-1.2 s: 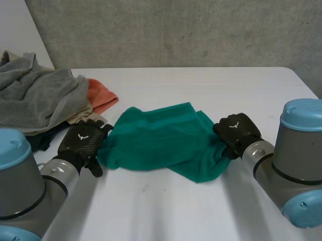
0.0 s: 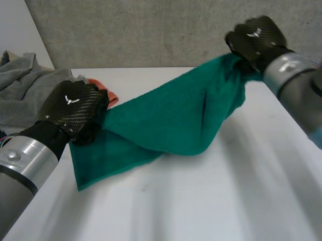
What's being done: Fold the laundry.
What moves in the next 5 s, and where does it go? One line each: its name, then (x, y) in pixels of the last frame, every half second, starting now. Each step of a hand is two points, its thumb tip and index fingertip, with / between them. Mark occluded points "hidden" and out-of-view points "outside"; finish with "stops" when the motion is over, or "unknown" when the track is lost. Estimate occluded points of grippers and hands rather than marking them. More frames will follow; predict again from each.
green towel: (166, 123) (158, 132) (150, 141) (160, 95) (173, 35) (179, 129) (181, 134) (179, 137) (177, 141) stops
left robot hand: (95, 134)/(105, 115) (99, 135)/(108, 117) (104, 136)/(111, 118) (99, 99)/(108, 81) (93, 52)/(103, 34) (116, 151)/(126, 134) (118, 151)/(130, 133) (110, 167)/(125, 137) (95, 171)/(111, 140) (98, 163)/(111, 141) (104, 156)/(113, 141)
right robot hand: (237, 66)/(230, 46) (217, 113)/(210, 94) (196, 161)/(190, 141) (213, 107)/(207, 90) (239, 27)/(233, 15) (225, 136)/(211, 122) (242, 161)/(231, 127) (245, 157)/(239, 142) (250, 160)/(242, 144) (250, 158)/(242, 143) (251, 155)/(243, 140)

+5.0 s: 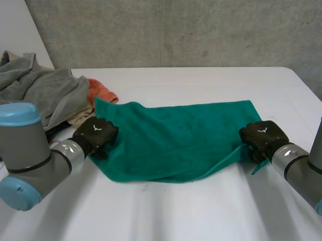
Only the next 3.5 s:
green towel: (176, 141) (178, 136) (180, 117) (186, 133) (188, 143) (189, 153) (194, 143) (191, 140)
left robot hand: (104, 156)/(113, 141) (99, 149)/(107, 135) (66, 111)/(75, 96) (88, 114)/(95, 104) (90, 150)/(97, 140) (92, 186)/(99, 176) (109, 139)/(115, 130) (115, 126)/(124, 110)
right robot hand: (251, 155)/(243, 140) (256, 150)/(248, 135) (289, 106)/(278, 92) (282, 106)/(272, 97) (294, 132)/(284, 124) (306, 157)/(295, 150) (276, 121)/(269, 112) (262, 124)/(251, 96)

